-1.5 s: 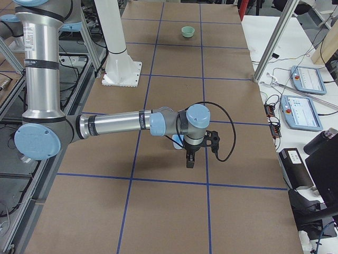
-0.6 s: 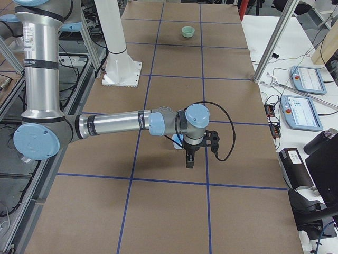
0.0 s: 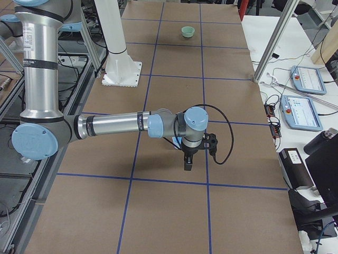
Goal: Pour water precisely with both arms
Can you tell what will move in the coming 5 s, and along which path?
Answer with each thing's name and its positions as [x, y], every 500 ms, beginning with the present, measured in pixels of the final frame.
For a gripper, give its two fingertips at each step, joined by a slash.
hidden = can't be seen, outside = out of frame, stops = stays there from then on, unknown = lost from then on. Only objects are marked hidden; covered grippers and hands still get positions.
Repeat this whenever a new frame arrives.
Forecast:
light green bowl: [188, 32] [188, 32] [188, 32] [188, 32] [188, 32] [191, 34] [192, 41] [188, 54] [185, 66] [184, 73] [184, 73]
robot's left gripper: [190, 1]/[189, 5] [189, 15]/[189, 19] [189, 23]/[189, 28] [188, 27]/[188, 30] [188, 29]/[188, 29] [190, 29]/[190, 29] [190, 42]/[190, 42] [184, 62]/[184, 62] [183, 67]/[183, 67] stops

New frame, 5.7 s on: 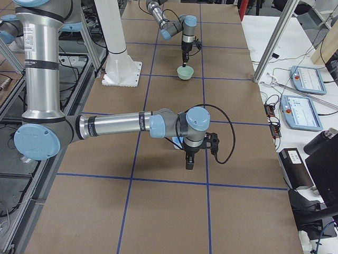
light blue cup: [179, 141] [179, 141] [179, 141] [179, 141] [179, 141] [179, 141] [179, 141] [180, 140] [186, 129] [191, 118] [196, 107]
robot's left gripper: [184, 68]/[184, 68] [187, 64]/[188, 66] [188, 47]/[190, 49] [188, 40]/[191, 42] [188, 40]/[191, 43] [190, 38]/[193, 40] [191, 36]/[194, 38] [192, 35]/[194, 38] [191, 35]/[194, 38] [192, 34]/[195, 37] [193, 33]/[196, 35]
robot's right gripper: [188, 149]/[188, 166] [188, 149]/[188, 166] [185, 142]/[188, 158] [174, 136]/[180, 150] [168, 140]/[178, 152] [169, 139]/[178, 151] [171, 138]/[180, 149] [174, 136]/[183, 148] [175, 136]/[183, 146] [181, 129]/[188, 137] [192, 107]/[198, 115]

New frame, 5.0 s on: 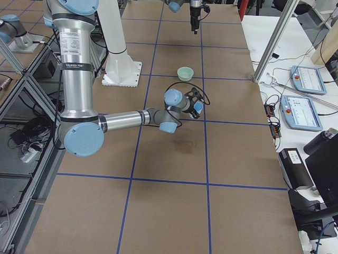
light blue cup: [196, 108] [192, 90] [188, 72] [188, 70] [189, 68] [189, 66] [190, 66] [190, 67] [189, 67] [191, 74] [192, 86]
robot's right gripper: [192, 108]/[198, 116] [191, 83]/[196, 89] [185, 71]/[190, 75] [185, 70]/[192, 72] [185, 70]/[194, 69] [185, 69]/[194, 67] [186, 70]/[195, 67] [186, 70]/[195, 67] [185, 70]/[194, 67] [186, 74]/[194, 73] [190, 86]/[196, 90]

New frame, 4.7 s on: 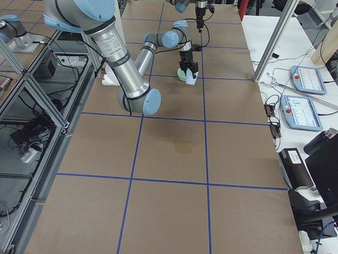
light blue cup: [191, 77] [193, 92] [195, 108] [196, 121] [197, 131] [197, 141] [197, 147] [196, 149] stops
robot's left gripper: [198, 30]/[200, 34] [198, 30]/[200, 33] [198, 30]/[200, 33] [198, 29]/[200, 32] [198, 29]/[200, 32] [198, 29]/[200, 32] [198, 29]/[200, 32] [198, 29]/[200, 32] [198, 29]/[200, 33] [197, 39]/[200, 43] [191, 56]/[193, 60]
robot's right gripper: [187, 78]/[194, 79] [193, 90]/[197, 94] [195, 107]/[198, 114] [196, 124]/[197, 134] [197, 134]/[197, 144] [196, 139]/[195, 149] [196, 144]/[194, 154] [197, 144]/[194, 157] [195, 139]/[192, 153] [196, 138]/[194, 154] [199, 134]/[199, 151]

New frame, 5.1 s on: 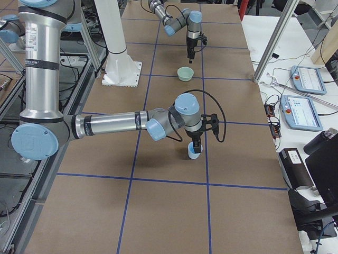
light green bowl: [185, 74] [186, 73] [187, 73] [188, 60] [190, 34] [190, 30] stops
robot's left gripper: [189, 59]/[191, 64] [185, 68]/[186, 72] [187, 70]/[187, 70] [191, 52]/[191, 52] [192, 31]/[192, 31] [190, 28]/[190, 28] [192, 23]/[192, 25] [197, 8]/[196, 10] [197, 0]/[196, 4] outside/[195, 3] outside/[193, 3]
robot's right gripper: [198, 134]/[199, 150] [197, 134]/[200, 150] [196, 133]/[199, 150] [196, 133]/[199, 150] [196, 134]/[199, 150] [196, 134]/[199, 151] [196, 134]/[199, 151] [195, 138]/[197, 155] [194, 140]/[195, 157] [193, 141]/[194, 158] [190, 144]/[190, 161]

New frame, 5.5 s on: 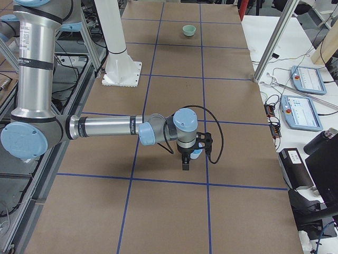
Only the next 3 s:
robot's left gripper: outside/[188, 1] outside/[185, 1] outside/[184, 1] stops

